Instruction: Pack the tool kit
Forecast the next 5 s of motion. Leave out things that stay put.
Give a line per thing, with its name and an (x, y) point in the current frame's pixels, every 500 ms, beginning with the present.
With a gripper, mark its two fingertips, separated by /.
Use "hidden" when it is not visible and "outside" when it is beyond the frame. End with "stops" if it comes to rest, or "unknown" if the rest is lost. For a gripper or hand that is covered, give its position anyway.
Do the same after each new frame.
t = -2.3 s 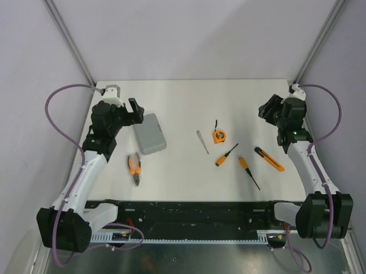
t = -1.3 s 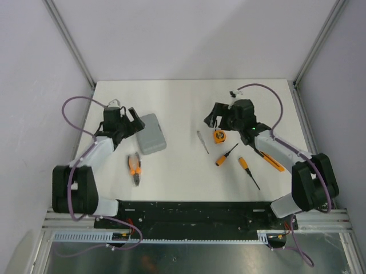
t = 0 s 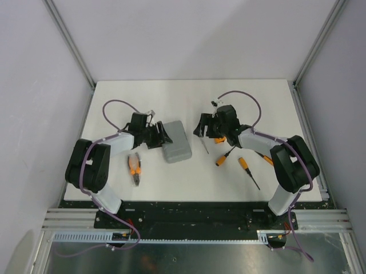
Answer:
grey plastic tool case: (176, 142) (174, 152) (174, 152) (174, 152) (175, 151) (175, 150) (176, 148) stops
robot's left gripper: (163, 145)/(172, 142) (161, 155)/(171, 152) (157, 157)/(171, 151) (160, 154)/(173, 148) (162, 155)/(172, 150) (162, 154)/(171, 149) (163, 153)/(171, 148) stops
robot's right gripper: (194, 132)/(206, 132) (189, 144)/(197, 143) (187, 149)/(195, 149) (184, 147)/(189, 147) (186, 145)/(187, 145) (185, 144)/(187, 144) (188, 140)/(188, 140) (192, 140)/(192, 140) (205, 139)/(208, 138) (193, 139)/(196, 138) (190, 142)/(192, 142)

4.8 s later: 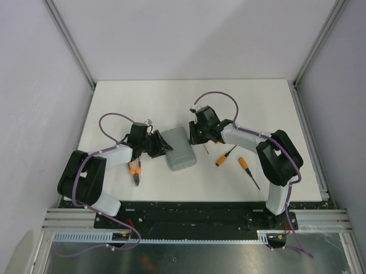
orange tape measure: (219, 136) (219, 136) (219, 136) (219, 136) (229, 133) (263, 124) stops
robot's left gripper: (166, 153)/(171, 149) (166, 153)/(171, 149) (166, 152)/(171, 149) (167, 151)/(172, 148) (168, 151)/(173, 147) (166, 151)/(171, 149) (165, 150)/(171, 148) (165, 150)/(171, 147) (163, 150)/(171, 146) (157, 150)/(171, 146) (157, 137)/(172, 133)
robot's right gripper: (190, 142)/(193, 141) (190, 142)/(191, 142) (189, 141)/(191, 141) (193, 138)/(194, 137) (215, 136)/(216, 136) (207, 125)/(211, 124) (188, 138)/(193, 137) (190, 138)/(193, 137) (191, 140)/(195, 139) (192, 140)/(192, 140) (192, 134)/(192, 134)

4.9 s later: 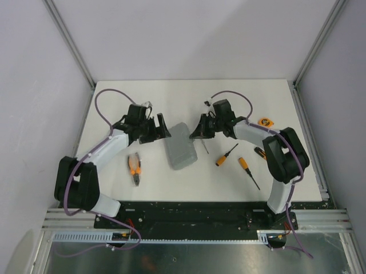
grey plastic tool case: (181, 146) (184, 147) (186, 147) (182, 147) (177, 148) (174, 149) (173, 149) stops
robot's left gripper: (154, 139)/(170, 135) (167, 140)/(183, 137) (172, 135)/(187, 130) (174, 139)/(184, 135) (160, 140)/(169, 137) (147, 146)/(158, 141) (138, 147)/(154, 140) (125, 154)/(142, 147) (122, 168)/(140, 161) (128, 169)/(141, 164) (129, 168)/(140, 164)
robot's right gripper: (192, 137)/(192, 137) (192, 136)/(192, 136) (192, 136)/(192, 136) (193, 135)/(193, 135) (203, 135)/(203, 135) (198, 142)/(198, 142) (199, 136)/(205, 137) (201, 127)/(217, 127) (202, 130)/(215, 130) (205, 131)/(218, 132) (208, 129)/(220, 131)

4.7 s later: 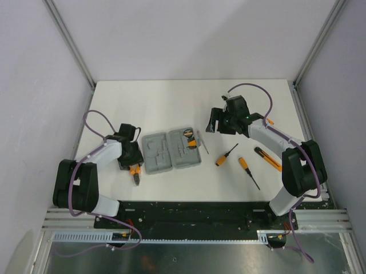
orange-handled pliers: (134, 169) (136, 166) (137, 164) (137, 164) (138, 163) (138, 156) (144, 152) (151, 150) stops
robot's left gripper: (129, 168)/(140, 164) (129, 166)/(140, 163) (132, 153)/(135, 152) (130, 161)/(135, 160) (133, 162)/(134, 161) (133, 155)/(133, 155) (145, 144)/(145, 144) (148, 148)/(148, 148) (146, 150)/(149, 149) (141, 147)/(150, 143) (143, 144)/(145, 144)
robot's right gripper: (207, 130)/(220, 131) (208, 129)/(221, 131) (209, 128)/(221, 130) (210, 128)/(222, 130) (212, 127)/(224, 130) stops

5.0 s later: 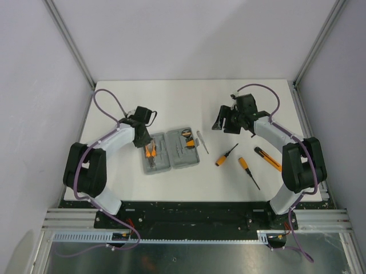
robot's right gripper: (213, 128)/(223, 130) (198, 134)/(208, 134) (190, 139)/(200, 137) (190, 144)/(199, 142) (189, 144)/(198, 142) (174, 139)/(178, 137) (159, 140)/(162, 139) (156, 142)/(160, 141) (157, 141)/(157, 141) stops

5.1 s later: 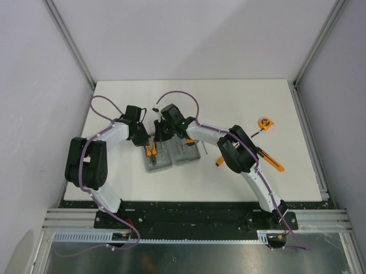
robot's left gripper: (148, 143)/(148, 143) (146, 142)/(147, 141) (142, 142)/(144, 140) (144, 143)/(145, 143) (145, 143)/(145, 143) (146, 141)/(146, 141) (146, 141)/(146, 141) (146, 141)/(146, 141) (146, 141)/(146, 141) (144, 144)/(145, 144) (131, 128)/(147, 119)
robot's right gripper: (155, 141)/(155, 141) (156, 141)/(159, 140) (156, 142)/(160, 140) (158, 143)/(159, 143) (157, 142)/(160, 141) (155, 140)/(157, 139) (156, 140)/(157, 139) (156, 140)/(156, 140) (156, 140)/(156, 140) (156, 139)/(159, 139) (192, 108)/(202, 109)

